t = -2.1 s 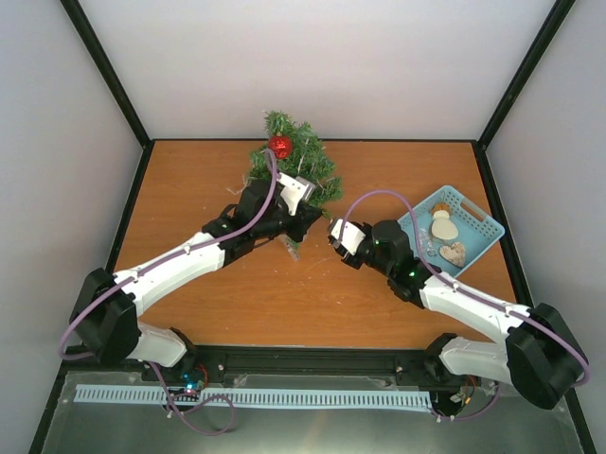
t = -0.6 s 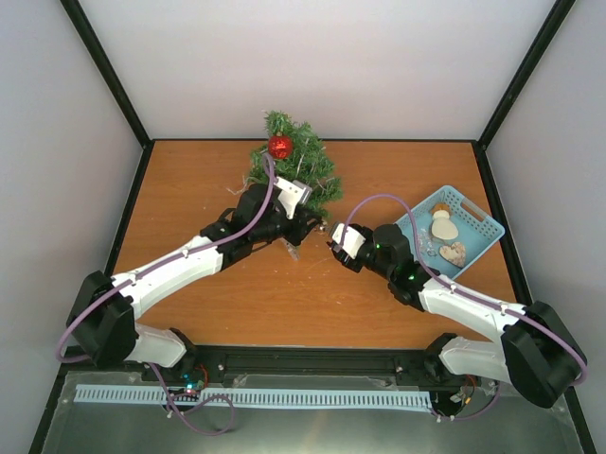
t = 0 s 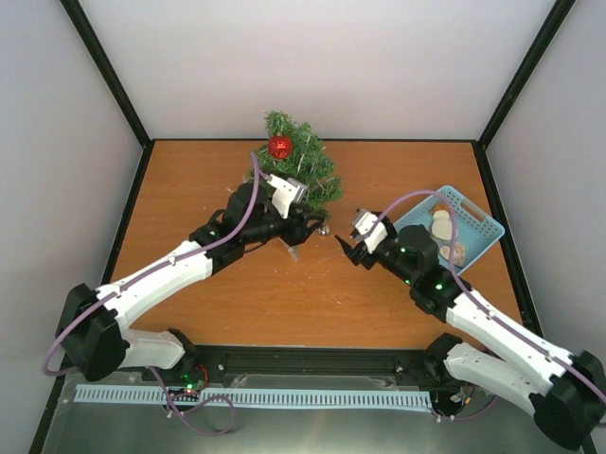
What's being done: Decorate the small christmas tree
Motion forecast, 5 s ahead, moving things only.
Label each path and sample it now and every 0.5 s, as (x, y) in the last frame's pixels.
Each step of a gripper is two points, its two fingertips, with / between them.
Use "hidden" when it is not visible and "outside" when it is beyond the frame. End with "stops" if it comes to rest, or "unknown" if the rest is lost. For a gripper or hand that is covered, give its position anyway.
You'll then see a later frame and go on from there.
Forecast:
white snowman ornament with orange hat: (443, 222) (443, 222) hidden hidden hidden hidden (440, 226) hidden hidden hidden (436, 180)
robot's left gripper: (311, 210)/(323, 220) (283, 214)/(307, 235) (248, 221)/(278, 243) (213, 215)/(251, 230) (208, 215)/(247, 229) (203, 215)/(242, 228) (199, 215)/(239, 226) (206, 218)/(245, 231) (207, 218)/(246, 232) (210, 218)/(248, 232) (232, 225)/(263, 238)
robot's right gripper: (336, 236)/(358, 212) (364, 199)/(405, 182) (440, 200)/(464, 196) (438, 221)/(453, 218) (430, 227)/(447, 223) (434, 227)/(439, 226) (442, 207)/(443, 207) (432, 215)/(444, 214) (425, 230)/(439, 228) (434, 226)/(435, 225) (439, 202)/(439, 202)

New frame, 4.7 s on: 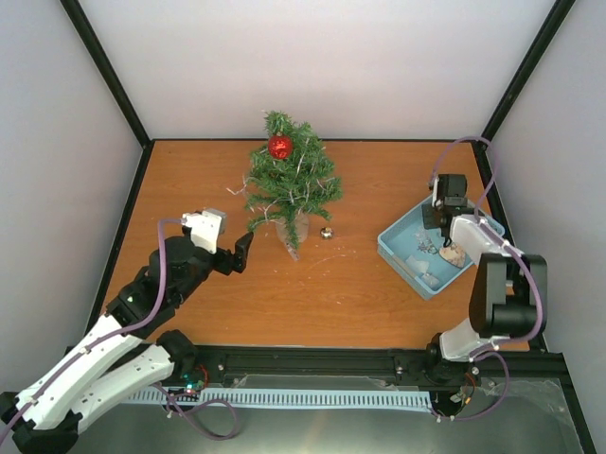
white snowman ornament with orange hat: hidden (436, 180) (381, 191) (305, 209) (267, 206) (262, 203) (264, 201) (254, 195) (219, 181) (221, 191) (228, 210)
robot's left gripper: (216, 220)/(252, 234) (247, 228)/(270, 239) (267, 221)/(277, 237) (259, 212)/(269, 227) (253, 211)/(263, 223) (253, 207)/(261, 214) (257, 207)/(260, 209) (254, 202)/(254, 202) (217, 188)/(217, 188) (216, 183)/(216, 183) (225, 220)/(225, 220)
robot's right gripper: (439, 213)/(440, 212) (434, 189)/(434, 189) (390, 201)/(390, 201) (315, 224)/(315, 223) (269, 219)/(269, 218) (266, 217)/(266, 217) (266, 217)/(266, 217) (267, 230)/(278, 211) (302, 243)/(330, 203) (330, 248)/(361, 208) (337, 247)/(370, 209)

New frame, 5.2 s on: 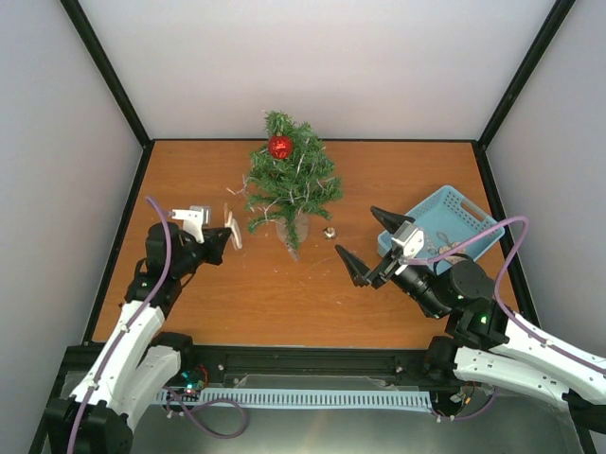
white snowman ornament with orange hat: (232, 227) (237, 198) (238, 187) (238, 180) (239, 178) (237, 176) (238, 181) (240, 188) stops
robot's left gripper: (228, 229)/(228, 229) (228, 200)/(228, 200) (234, 186)/(234, 186) (235, 183)/(235, 183) (236, 180)/(236, 180) (233, 178)/(233, 178) (234, 183)/(234, 183) (236, 187)/(236, 187) (236, 191)/(239, 193) (224, 187)/(246, 194) (206, 201)/(235, 210)
robot's right gripper: (337, 245)/(372, 208) (341, 239)/(378, 207) (345, 242)/(382, 209) (349, 243)/(386, 210) (349, 242)/(387, 210) (348, 242)/(386, 210) (349, 242)/(386, 210) (348, 243)/(385, 211) (346, 244)/(384, 212) (347, 242)/(385, 211) (379, 193)/(426, 179)

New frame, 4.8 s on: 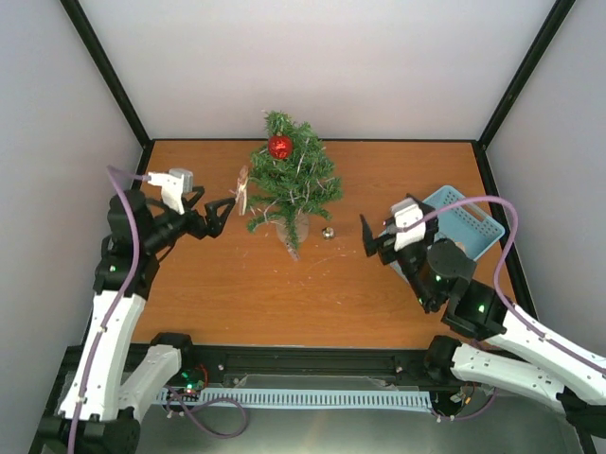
wooden heart ornament: (453, 253) (453, 253) (453, 253) (453, 254) (453, 254) (454, 253) (447, 235) (419, 202) (368, 211) (325, 217) (308, 220)
robot's left gripper: (203, 189)/(233, 200) (215, 217)/(241, 228) (211, 222)/(239, 232) (214, 222)/(242, 234) (214, 222)/(242, 234) (213, 222)/(241, 233) (216, 223)/(242, 235) (236, 230)/(249, 241) (243, 221)/(251, 234) (279, 226)/(280, 248) (289, 215)/(298, 244)
robot's right gripper: (362, 215)/(407, 195) (423, 187)/(452, 183) (432, 225)/(445, 223) (434, 238)/(445, 237) (439, 237)/(449, 236) (443, 234)/(444, 234) (454, 203)/(455, 203) (427, 185)/(427, 185) (370, 177)/(371, 177) (316, 196)/(317, 196) (283, 208)/(283, 207)

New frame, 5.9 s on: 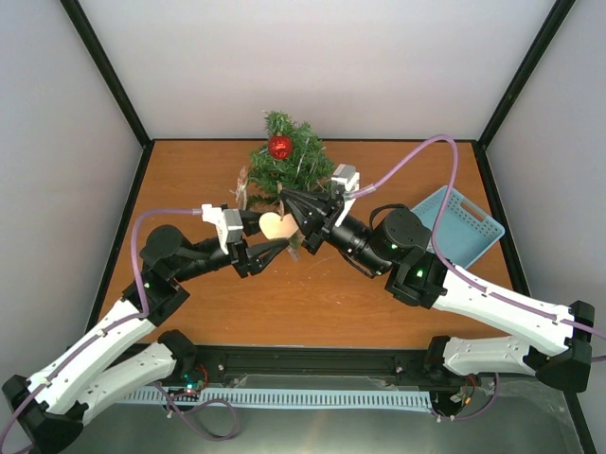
wooden heart ornament: (278, 225) (291, 217) (286, 220) (278, 237) (295, 259) (306, 260) (298, 238) (286, 211) (283, 203) (282, 210) (281, 209)
robot's left gripper: (279, 217)/(287, 240) (269, 218)/(277, 237) (282, 220)/(289, 247) (280, 220)/(287, 247) (278, 245)/(277, 282) (286, 260)/(280, 290) (269, 233)/(272, 260) (277, 207)/(290, 239) (278, 196)/(295, 223) (273, 194)/(288, 218) (280, 204)/(282, 207)
robot's right gripper: (283, 193)/(283, 192) (286, 187)/(287, 187) (280, 192)/(280, 191) (275, 206)/(275, 206) (298, 227)/(298, 226) (301, 249)/(301, 248) (290, 207)/(290, 206) (289, 183)/(290, 182) stops

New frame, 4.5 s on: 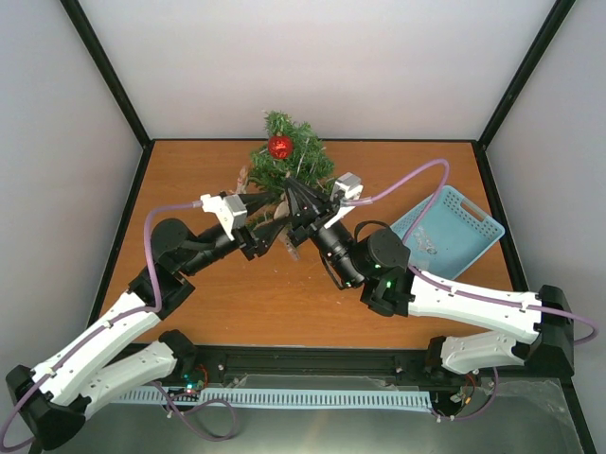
wooden heart ornament: (282, 211) (281, 209) (290, 238) (297, 266) (300, 283) (302, 287) (304, 287) (306, 286) (306, 286) (306, 286) (305, 280)
robot's left gripper: (272, 194)/(288, 217) (281, 205)/(282, 207) (285, 237)/(285, 239) (288, 263)/(288, 265) (290, 281)/(290, 282) (292, 283)/(292, 284) (294, 283)/(294, 284) stops
robot's right gripper: (288, 180)/(288, 180) (287, 180)/(288, 180) (309, 241)/(325, 215) (321, 267)/(329, 242) (334, 273)/(335, 261) (332, 270)/(333, 263) (326, 270)/(326, 265) (333, 269)/(333, 264) (330, 269)/(330, 263) (331, 269)/(330, 263) (327, 265)/(327, 265)

